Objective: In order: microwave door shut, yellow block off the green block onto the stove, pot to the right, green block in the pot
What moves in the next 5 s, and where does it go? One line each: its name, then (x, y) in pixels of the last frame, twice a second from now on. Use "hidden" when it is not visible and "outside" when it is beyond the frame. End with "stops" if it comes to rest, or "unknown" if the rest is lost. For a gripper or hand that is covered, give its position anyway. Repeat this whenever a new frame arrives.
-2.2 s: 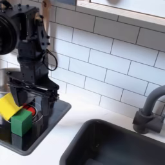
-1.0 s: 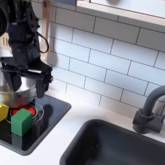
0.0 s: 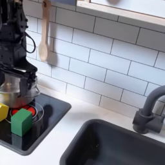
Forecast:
gripper: (13, 84) (13, 84) (13, 83) (12, 83) (13, 83) (14, 76) (9, 74) (7, 77) (7, 81) (8, 88) (7, 91)

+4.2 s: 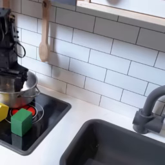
steel pot: (13, 88) (13, 88) (13, 88) (16, 89) (21, 91) (27, 93) (37, 96) (44, 98) (47, 99) (49, 100) (51, 100)
gripper: (7, 84) (7, 90) (7, 91) (13, 97) (19, 99) (26, 100) (36, 103) (43, 106) (46, 107) (49, 108) (50, 106)

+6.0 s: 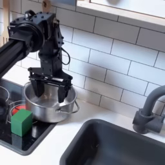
gripper: (52, 92) (55, 82) (52, 82) (39, 90) (24, 93) (9, 99) (16, 107) (20, 111) (19, 114) (16, 114) (15, 114)

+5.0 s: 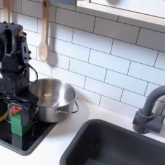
green block: (22, 122) (22, 122) (22, 122) (22, 122) (22, 122) (22, 122) (20, 122) (18, 122) (17, 120) (16, 118) (17, 112)
gripper: (15, 114) (14, 115) (14, 117) (14, 120) (15, 125) (14, 129) (14, 129) (14, 129) (15, 129) (15, 128) (14, 122)

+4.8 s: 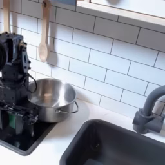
steel pot: (51, 100) (51, 100) (51, 100) (51, 100) (52, 100) (56, 100) (60, 100) (62, 100) (64, 100) stops
green block: (16, 117) (19, 105) (23, 95) (29, 91) (36, 93) (39, 90) (44, 88) (49, 85) (54, 83) (57, 84) (57, 91)
gripper: (13, 124) (15, 114) (23, 99) (30, 97) (34, 98) (38, 96) (45, 93) (46, 93) (55, 86) (57, 87) (57, 95)

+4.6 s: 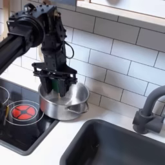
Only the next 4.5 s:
green block: (57, 85) (57, 93) (57, 99) (59, 102) (63, 102) stops
gripper: (57, 88) (57, 96) (58, 104) (57, 105) (59, 99) (60, 88) (59, 82) (44, 92) (31, 101) (16, 117)

